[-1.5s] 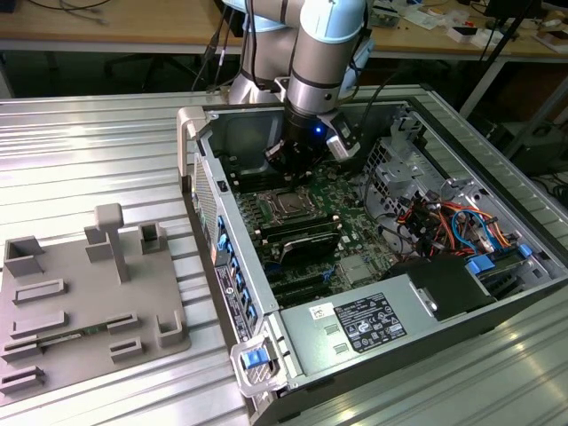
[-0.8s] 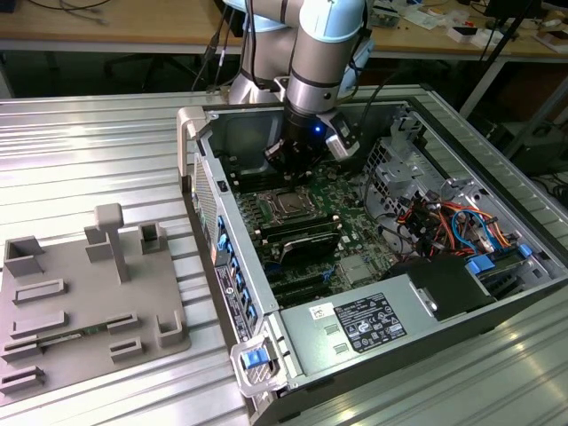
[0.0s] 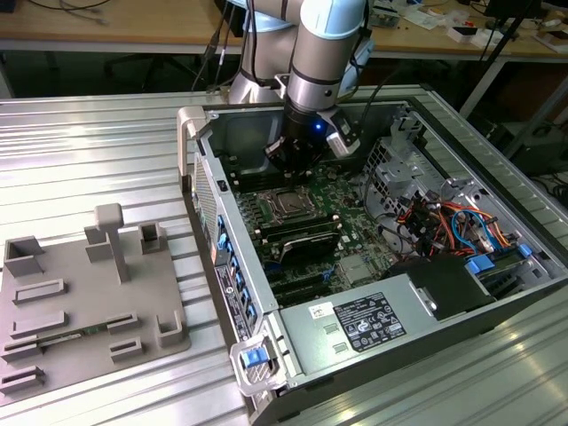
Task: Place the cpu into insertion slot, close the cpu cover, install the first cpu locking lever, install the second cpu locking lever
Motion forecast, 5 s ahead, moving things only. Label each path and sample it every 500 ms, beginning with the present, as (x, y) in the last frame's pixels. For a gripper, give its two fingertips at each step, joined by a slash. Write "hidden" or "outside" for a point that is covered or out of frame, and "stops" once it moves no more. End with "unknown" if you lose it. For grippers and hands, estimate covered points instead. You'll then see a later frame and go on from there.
gripper: (293, 180)/(293, 180) (295, 181)/(294, 181) (295, 182)/(295, 182) (295, 182)/(295, 182) (295, 182)/(295, 182) (296, 183)/(295, 183) (297, 186)/(297, 186) (300, 188)/(300, 188) (304, 189)/(304, 189) stops

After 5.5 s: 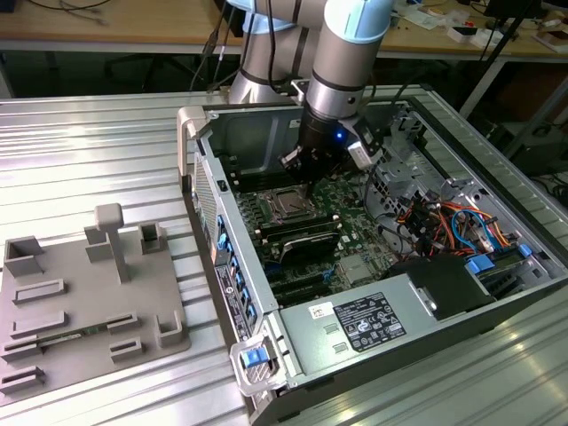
gripper: (309, 191)/(308, 191) (312, 196)/(312, 196) (317, 198)/(317, 198) (321, 202)/(320, 202) (322, 205)/(322, 205) (322, 205)/(322, 205) (322, 205)/(321, 205) (322, 205)/(321, 205) (322, 206)/(321, 206) (321, 207)/(320, 207) (315, 208)/(315, 208)

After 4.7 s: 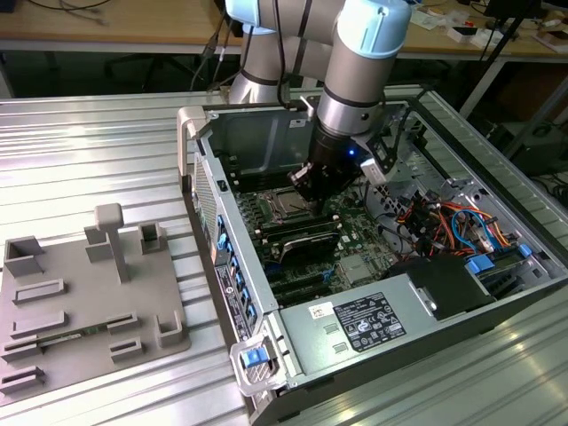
gripper: (319, 207)/(318, 207) (314, 209)/(314, 209) (311, 210)/(310, 210) (306, 211)/(306, 212) (300, 213)/(300, 213) (294, 214)/(293, 215) (291, 215)/(291, 215) (291, 215)/(291, 215) (291, 215)/(291, 215) (290, 216)/(289, 216) (285, 217)/(285, 217)

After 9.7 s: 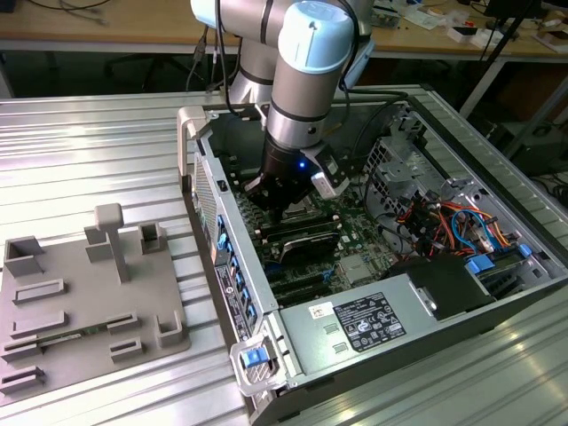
gripper: (278, 216)/(278, 217) (278, 217)/(278, 217) (278, 217)/(277, 217) (277, 217)/(277, 217) (278, 213)/(278, 213) (278, 213)/(278, 213) (280, 207)/(280, 207) (286, 205)/(285, 206) stops

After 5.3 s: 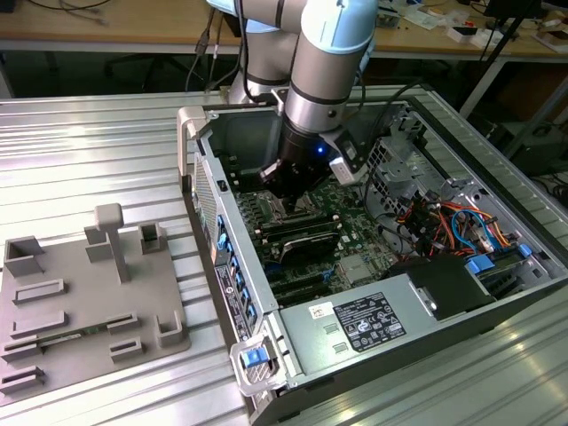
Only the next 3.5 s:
gripper: (291, 204)/(291, 204) (294, 204)/(294, 204) (296, 203)/(296, 203) (297, 203)/(297, 203) (297, 203)/(297, 203) (298, 203)/(297, 203) (301, 202)/(301, 202) (310, 198)/(310, 198)

